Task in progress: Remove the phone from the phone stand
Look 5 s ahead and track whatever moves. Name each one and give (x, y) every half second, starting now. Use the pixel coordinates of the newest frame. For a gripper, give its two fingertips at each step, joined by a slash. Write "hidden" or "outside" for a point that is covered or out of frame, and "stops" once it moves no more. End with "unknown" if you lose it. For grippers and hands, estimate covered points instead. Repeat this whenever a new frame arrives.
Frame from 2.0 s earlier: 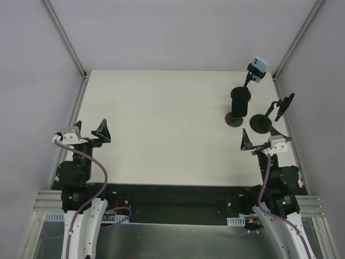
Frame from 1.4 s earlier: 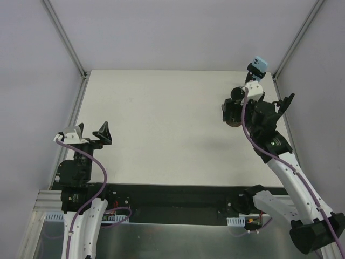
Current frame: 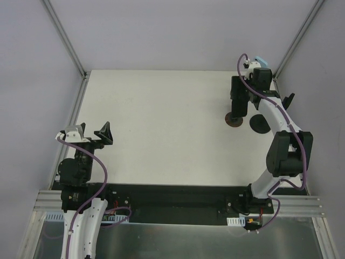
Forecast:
black phone: (239, 105) (239, 105) (239, 102) (225, 105) (208, 123) (201, 128) (199, 129) (198, 130) (184, 126) (167, 121) (139, 114)
robot's left gripper: (84, 122)/(107, 121) (85, 122)/(108, 121) (94, 118)/(115, 118) (118, 109)/(136, 111) (164, 115)/(179, 125) (182, 129)/(194, 139) (188, 134)/(192, 138) (189, 136)/(193, 140) (191, 138)/(192, 139) (165, 134)/(166, 134) (141, 125)/(142, 125)
robot's right gripper: (232, 93)/(249, 92) (232, 94)/(247, 93) (233, 95)/(248, 93) (224, 90)/(240, 91) (203, 115)/(216, 118) (197, 116)/(209, 119) (196, 117)/(207, 120) (195, 118)/(206, 121) (195, 117)/(206, 120) (199, 117)/(213, 119) (200, 119)/(215, 121)

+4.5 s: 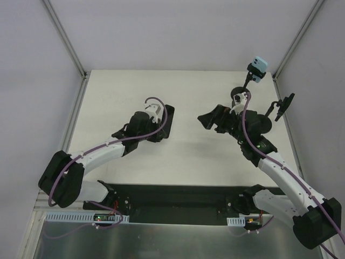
black phone: (168, 121) (139, 114) (134, 117) (133, 119) stops
robot's left gripper: (165, 134)/(166, 134) (141, 125)/(143, 125) (135, 125)/(136, 125) (130, 128)/(133, 126) (125, 130)/(131, 127) (120, 128)/(137, 124) (122, 128)/(140, 128) (124, 128)/(142, 129) (124, 128)/(141, 129) stops

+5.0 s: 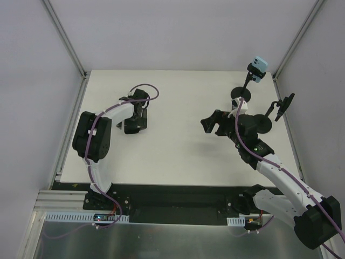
phone stand with brown round base: (235, 113) (235, 113) (235, 113) (234, 113) (234, 112) (233, 112) (217, 96) (203, 86) stops
robot's left gripper: (121, 128)/(139, 129) (119, 128)/(137, 129) (121, 122)/(140, 121) (109, 108)/(130, 110) (105, 113)/(127, 116) (107, 113)/(129, 117) (106, 114)/(128, 117) (107, 115)/(129, 118) (106, 114)/(127, 117) stops
robot's right gripper: (202, 120)/(218, 121) (202, 120)/(218, 121) (203, 120)/(220, 120) (226, 107)/(245, 110) (229, 109)/(247, 109) (229, 106)/(243, 106) (214, 91)/(226, 90) (199, 81)/(212, 79) (204, 81)/(220, 79) (260, 78)/(283, 83) (290, 96)/(305, 105)

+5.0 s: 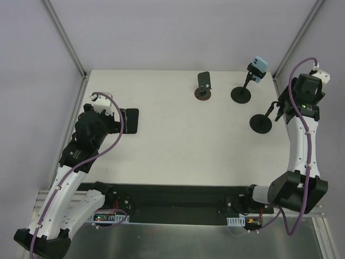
black clamp phone stand: (267, 117) (258, 118) (233, 117) (195, 129) (186, 137) (186, 140) (186, 140) stops
dark phone: (285, 107) (275, 108) (248, 106) (207, 115) (195, 122) (195, 125) (195, 125) (194, 125) stops
robot's left gripper: (104, 113)/(126, 116) (104, 113)/(126, 117) (109, 114)/(130, 119) (125, 114)/(143, 123) (162, 122)/(177, 135) (178, 123)/(190, 134) (186, 126)/(191, 131) (188, 131)/(188, 131) (186, 132)/(187, 133) (188, 134)/(188, 135) (188, 135)/(189, 135)
robot's right gripper: (288, 97)/(303, 106) (287, 107)/(288, 107) (251, 103)/(253, 104) (204, 116)/(206, 115) (199, 121)/(201, 121) (200, 125)/(201, 124) (199, 126)/(200, 125) (192, 125)/(202, 119) (188, 125)/(196, 120) (188, 123)/(194, 119) (188, 123)/(191, 120)

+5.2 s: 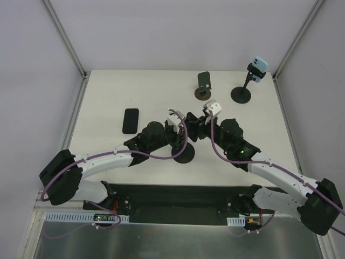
black clamp phone stand: (185, 143) (184, 146) (182, 148) (179, 152) (177, 154) (182, 149) (181, 148) (179, 145) (174, 146) (166, 151) (163, 152)
dark phone: (192, 126) (188, 126) (186, 127) (186, 129) (186, 131) (193, 127) (194, 127) (191, 127) (186, 128) (182, 131) (181, 132)
robot's left gripper: (187, 133)/(188, 134) (179, 131)/(180, 132) (178, 132)/(178, 132) (177, 134)/(178, 134) (175, 135)/(178, 137) (173, 130)/(186, 140) (180, 129)/(189, 135) (180, 130)/(182, 132) (177, 135)/(179, 137) (173, 139)/(174, 141) (171, 140)/(172, 142)
robot's right gripper: (190, 121)/(191, 120) (186, 122)/(188, 120) (186, 121)/(187, 120) (188, 124)/(190, 123) (189, 125)/(191, 124) (195, 122)/(197, 122) (195, 123)/(197, 122) (191, 125)/(193, 124) (188, 128)/(190, 127) (185, 131)/(187, 130) (185, 132)/(186, 130)

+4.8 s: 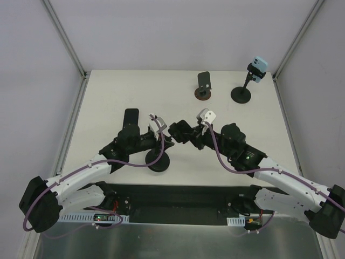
black clamp phone stand: (163, 151) (163, 153) (164, 150) (176, 144) (176, 144) (176, 145) (176, 144) (177, 145) (178, 146) (178, 150) (176, 153)
dark phone: (181, 131) (182, 133) (185, 131) (192, 128) (192, 127) (192, 128) (192, 127) (192, 128) (191, 129) (190, 130) (186, 131)
robot's left gripper: (170, 139)/(172, 141) (171, 141)/(173, 143) (174, 137)/(176, 139) (176, 130)/(185, 142) (181, 123)/(189, 135) (184, 124)/(192, 136) (187, 130)/(190, 134) (188, 132)/(190, 135) (188, 133)/(190, 136) (184, 132)/(187, 135) (180, 134)/(183, 136)
robot's right gripper: (185, 131)/(186, 130) (186, 133)/(187, 131) (188, 131)/(190, 129) (194, 128)/(196, 127) (194, 128)/(196, 127) (193, 128)/(195, 127) (193, 128)/(195, 127) (189, 125)/(194, 121) (186, 124)/(191, 121) (186, 124)/(188, 123) (183, 127)/(185, 126)

